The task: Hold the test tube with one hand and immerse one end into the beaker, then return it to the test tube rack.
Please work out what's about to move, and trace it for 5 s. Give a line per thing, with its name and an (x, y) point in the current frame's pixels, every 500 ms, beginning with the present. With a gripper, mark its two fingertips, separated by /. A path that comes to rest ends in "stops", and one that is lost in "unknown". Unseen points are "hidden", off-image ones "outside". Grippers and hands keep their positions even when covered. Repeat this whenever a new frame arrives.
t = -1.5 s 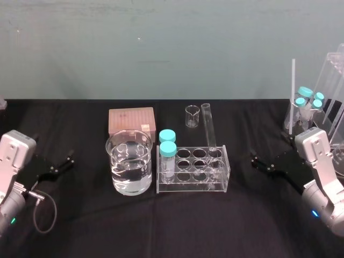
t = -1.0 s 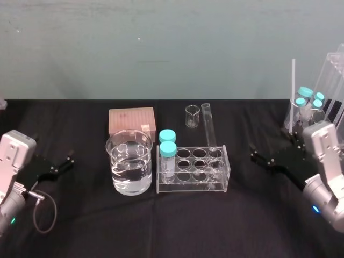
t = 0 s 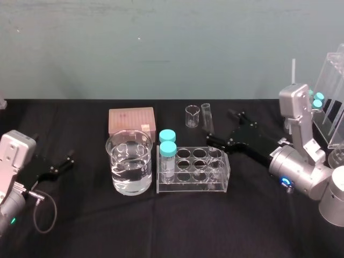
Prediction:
glass test tube: (210, 140) (210, 140) (210, 140) (210, 140) (210, 139) (211, 137) (215, 131) (224, 97) (236, 73) (239, 74) (239, 77)
robot's right gripper: (201, 127)/(225, 112) (193, 131)/(217, 116) (190, 130)/(213, 114) (193, 127)/(211, 116) (199, 124)/(206, 120) (200, 124)/(206, 120) (204, 117)/(210, 113) (216, 81)/(222, 78) (230, 51)/(237, 47) (231, 57)/(238, 54) (231, 60)/(238, 56)

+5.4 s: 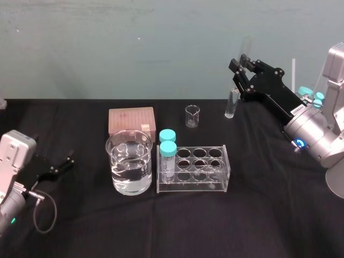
glass test tube: (239, 77) (236, 79) (184, 73) (133, 85) (125, 108) (125, 117) (128, 122) (129, 127) (129, 131) stops
robot's right gripper: (231, 60)/(238, 57) (229, 62)/(235, 58) (173, 54)/(179, 50) (118, 69)/(123, 64) (112, 94)/(116, 88) (113, 104)/(117, 98) (117, 109)/(121, 104) (116, 116)/(121, 111) (117, 118)/(122, 113) stops

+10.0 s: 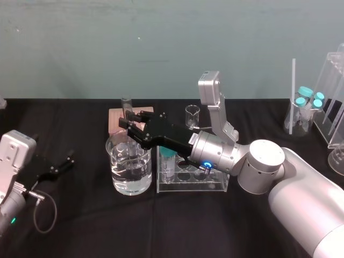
glass test tube: (130, 132) (130, 133) (130, 128) (138, 90) (182, 75) (217, 86) (224, 116) (223, 122) (219, 122) (217, 126) (216, 131)
robot's right gripper: (119, 119)/(123, 115) (119, 120)/(123, 116) (118, 117)/(122, 112) (124, 76)/(129, 71) (178, 37)/(184, 31) (214, 74)/(221, 71) (217, 101)/(223, 98) (215, 104)/(221, 101) (211, 104)/(217, 101) (209, 110)/(215, 107) (208, 115)/(214, 112)

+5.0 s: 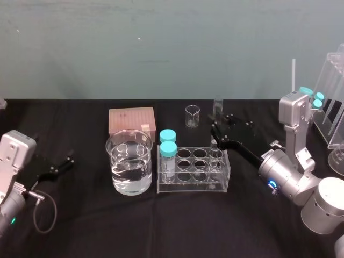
glass test tube: (216, 131) (216, 133) (216, 134) (216, 135) (216, 137) (215, 138) (211, 140) stops
robot's right gripper: (208, 115)/(214, 112) (207, 118)/(213, 115) (207, 119)/(213, 116) (208, 120)/(214, 117) (207, 121)/(213, 118) (207, 122)/(213, 119) (201, 123)/(217, 115) (198, 123)/(223, 110) (242, 101)/(271, 93) (241, 127)/(269, 120) (241, 125)/(269, 118)

